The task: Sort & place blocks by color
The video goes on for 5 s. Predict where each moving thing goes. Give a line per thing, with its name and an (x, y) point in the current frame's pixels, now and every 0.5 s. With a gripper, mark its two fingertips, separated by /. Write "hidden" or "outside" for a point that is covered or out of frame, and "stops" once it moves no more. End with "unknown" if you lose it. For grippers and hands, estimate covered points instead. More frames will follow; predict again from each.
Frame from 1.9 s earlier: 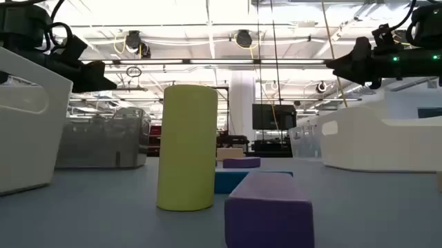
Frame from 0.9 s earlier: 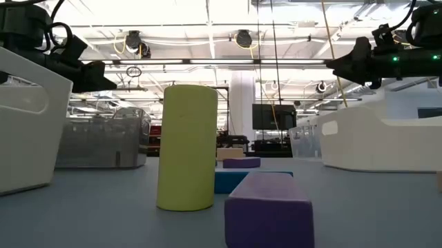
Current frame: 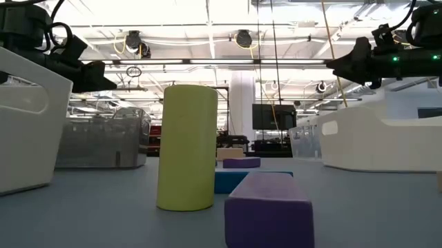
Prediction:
robot's left gripper: (111, 87)/(118, 87) (111, 88)/(118, 87) (111, 88)/(118, 87) (111, 88)/(118, 87) (108, 64)/(114, 59) (103, 47)/(106, 38) (102, 41)/(103, 30) (114, 10)/outside (150, 39)/(155, 31) (151, 42)/(156, 35) (150, 44)/(156, 37)
robot's right gripper: (326, 69)/(333, 75) (327, 69)/(334, 68) (329, 59)/(333, 74) (334, 57)/(335, 74) (337, 31)/(338, 47) (300, 39)/(305, 52) (273, 51)/(279, 62) (255, 53)/(261, 63) (244, 85)/(251, 90) (239, 120)/(243, 119) (241, 132)/(242, 132)

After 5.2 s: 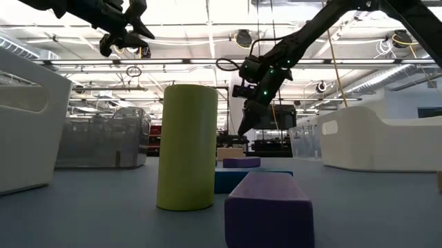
robot's left gripper: (149, 45)/(155, 38) (147, 47)/(153, 40) (147, 46)/(153, 40) (143, 42)/(150, 37) (143, 41)/(150, 36) (145, 55)/(152, 50) (139, 73)/(146, 68) (138, 102)/(146, 100) (114, 133)/(122, 135) (108, 154)/(115, 157) (110, 148)/(118, 150)
robot's right gripper: (240, 136)/(240, 134) (239, 156)/(238, 154) (242, 164)/(242, 163) (230, 112)/(232, 113) (219, 21)/(222, 25) (261, 64)/(267, 68) (320, 128)/(330, 130) (317, 134)/(335, 136) (299, 106)/(316, 114) (293, 83)/(308, 94) (293, 83)/(307, 94)

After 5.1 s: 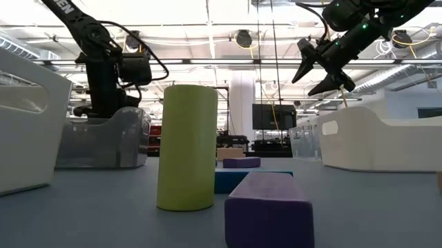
long wooden plank: hidden hidden (135, 153) (141, 150) (175, 96) (199, 24) (195, 26) (157, 61) (99, 102) (93, 161) (93, 161)
robot's left gripper: (109, 147)/(117, 150) (102, 154)/(115, 157) (106, 156)/(116, 157) (117, 154)/(120, 154) (180, 106)/(182, 103) (195, 7)/(194, 3) (197, 33)/(197, 27) (118, 49)/(119, 40) (66, 103)/(68, 98) (68, 113)/(76, 94) (85, 108)/(96, 86)
robot's right gripper: (293, 83)/(308, 94) (293, 83)/(307, 94) (293, 82)/(307, 94) (293, 82)/(307, 94) (293, 83)/(307, 94) (286, 69)/(298, 80) (275, 48)/(282, 61) (264, 33)/(268, 49) (250, 49)/(256, 65) (237, 66)/(245, 78) (227, 125)/(236, 126)

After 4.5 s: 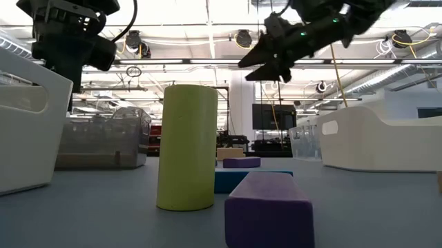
short wooden block: (230, 154) (230, 154) (230, 154) (230, 137) (229, 95) (217, 26) (200, 12) (202, 4) (201, 3) (200, 5) (194, 9)
robot's left gripper: (68, 113)/(76, 94) (85, 108)/(96, 86) (99, 105)/(109, 85) (144, 76)/(151, 50) (160, 78)/(169, 61) (185, 12)/outside (191, 10)/outside (203, 15)/outside (202, 5)/outside (203, 3)/outside outside
robot's right gripper: (237, 66)/(245, 78) (227, 125)/(236, 126) (228, 153)/(235, 150) (230, 157)/(233, 156) (221, 90)/(225, 92) (217, 12)/(219, 18) (200, 6)/(201, 14) outside/(201, 4) outside/(198, 2) outside/(198, 4) (204, 3)/(205, 19)

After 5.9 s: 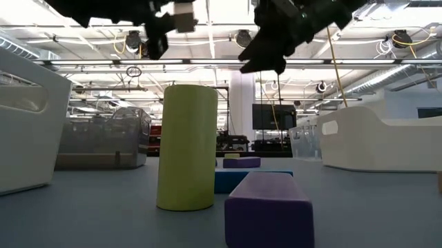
short wooden block: (184, 17) (127, 70) (106, 125) (104, 147) stops
flat purple block: (242, 163) (242, 163) (242, 163) (242, 163) (260, 163) (275, 164) (277, 164) (277, 157) (273, 133) (251, 63) (253, 16)
robot's left gripper: (196, 21)/(195, 4) (126, 89)/(128, 76) (103, 118)/(109, 106) (107, 116)/(116, 101) (105, 116)/(114, 100) (106, 116)/(114, 100) (106, 116)/(114, 100) (106, 116)/(114, 100) (105, 116)/(113, 100) (139, 95)/(147, 72) (184, 50)/(189, 24)
robot's right gripper: (239, 59)/(241, 71) (226, 77)/(225, 84) (239, 113)/(233, 112) (235, 142)/(228, 136) (247, 162)/(241, 164) (259, 168)/(252, 169) (263, 173)/(259, 171) (268, 175)/(265, 172) (244, 120)/(245, 121) outside/(218, 5) (235, 6)/(237, 13)

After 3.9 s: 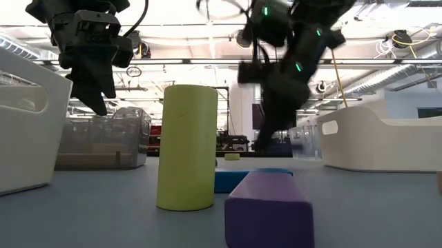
flat purple block: (278, 147) (256, 77) (233, 7) (332, 52) (383, 81) hidden hidden hidden hidden hidden hidden
small blue block: (209, 163) (209, 163) (209, 163) (209, 163) (209, 163) (209, 163) (209, 163) (209, 163) (209, 163) (209, 139) (209, 99)
robot's left gripper: (105, 116)/(114, 100) (129, 102)/(137, 80) (180, 52)/(183, 24) (185, 58)/(192, 42) (154, 96)/(168, 88) (146, 112)/(156, 103) (155, 103)/(163, 92) (146, 103)/(154, 87) (142, 95)/(150, 74) (143, 72)/(149, 48) (148, 66)/(155, 43)
robot's right gripper: (255, 145)/(255, 145) (215, 15)/(218, 21) outside/(227, 3) (321, 54)/(322, 60) (370, 102)/(374, 108) (356, 97)/(365, 111) (294, 72)/(298, 84) (250, 107)/(257, 112) (214, 131)/(223, 135) (202, 161)/(212, 160) (204, 164)/(208, 164)

